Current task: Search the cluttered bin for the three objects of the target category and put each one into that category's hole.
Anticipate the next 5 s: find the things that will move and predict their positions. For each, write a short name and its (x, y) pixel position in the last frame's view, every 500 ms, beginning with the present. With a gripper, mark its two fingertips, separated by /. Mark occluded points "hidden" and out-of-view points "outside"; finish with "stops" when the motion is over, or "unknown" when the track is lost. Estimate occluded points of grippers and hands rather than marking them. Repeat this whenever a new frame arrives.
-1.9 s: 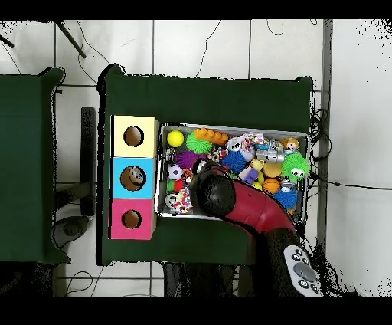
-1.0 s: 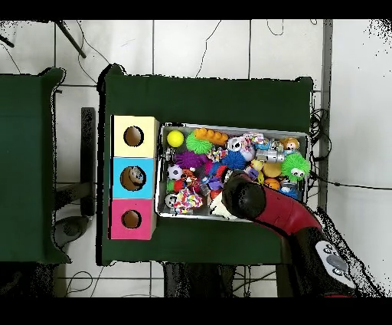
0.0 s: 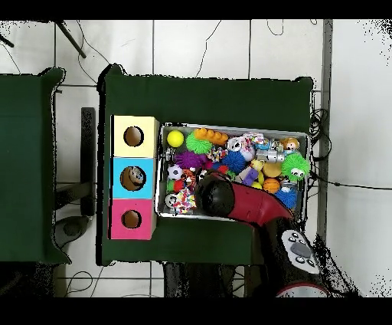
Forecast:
gripper: (208, 171)/(220, 174) (205, 173)/(216, 177) (211, 175)/(222, 180) (213, 177)/(223, 182) (213, 180)/(223, 185) (211, 183)/(221, 189) (201, 190)/(211, 196) (198, 190)/(208, 196) (201, 188)/(210, 194) stops

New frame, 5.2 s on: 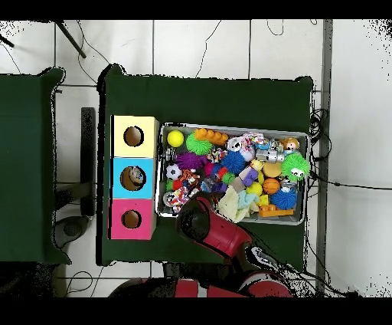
crumpled clear plastic item: (207, 186) (207, 186) (204, 186) (198, 182) (189, 173) (170, 168) (154, 170) (141, 174) (136, 174) stops
gripper: (203, 188)/(211, 194) (203, 188)/(212, 194) (200, 190)/(209, 196) (191, 189)/(201, 195) (183, 177)/(194, 182) (164, 175)/(175, 180) (146, 180)/(157, 184) (136, 180)/(148, 184) (131, 179)/(142, 183) stops

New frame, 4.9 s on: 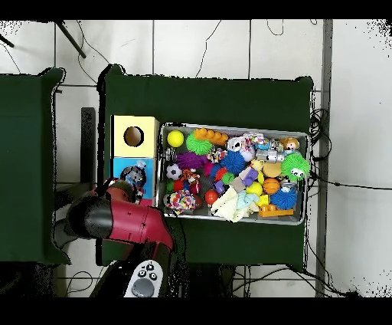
crumpled clear plastic item: (135, 175) (135, 175) (134, 174) (133, 173) (132, 172) (137, 167) (139, 162) (140, 161) (143, 160) (149, 161) (148, 164)
gripper: (131, 178)/(142, 182) (131, 177)/(143, 182) (133, 175)/(144, 179) (132, 175)/(144, 180) (127, 176)/(139, 180) (130, 168)/(143, 173) (132, 164)/(145, 170) (133, 162)/(145, 168) (137, 160)/(149, 166) (144, 160)/(157, 166) (143, 167)/(155, 173)

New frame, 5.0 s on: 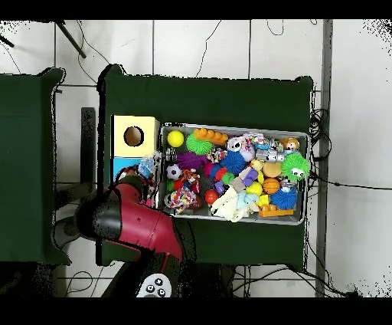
crumpled clear plastic item: (148, 164) (138, 170) (135, 171) stops
gripper: (144, 167)/(155, 173) (132, 171)/(144, 176) (128, 172)/(140, 177) (128, 172)/(141, 177) (131, 176)/(144, 182) (134, 177)/(147, 183) (134, 178)/(147, 184) (133, 179)/(145, 185) (134, 178)/(146, 184) (133, 176)/(146, 181) (142, 178)/(142, 178)

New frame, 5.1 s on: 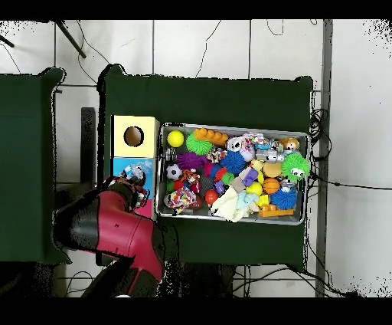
gripper: (143, 178)/(143, 178) (142, 178)/(142, 178) (143, 179)/(143, 179) (143, 180)/(143, 180) (141, 182)/(141, 182) (135, 184)/(135, 184) (135, 184)/(135, 184) (139, 185)/(139, 185) (146, 180)/(146, 180) (146, 180)/(146, 180) (143, 181)/(143, 181)

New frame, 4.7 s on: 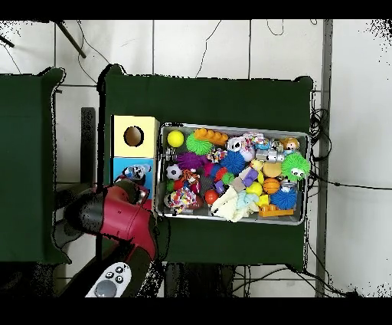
crumpled clear plastic item: (135, 174) (134, 171) (134, 167) (136, 169) (135, 168) (131, 165) (134, 167) (133, 174) (133, 177) hidden hidden
gripper: (146, 180)/(146, 180) (141, 184)/(141, 184) (140, 183)/(140, 183) (138, 182)/(138, 182) (138, 181)/(138, 181) (133, 174)/(133, 174) (129, 172)/(129, 172) (128, 172)/(128, 172) (128, 172)/(128, 172) (146, 166)/(146, 166) (197, 158)/(197, 158)

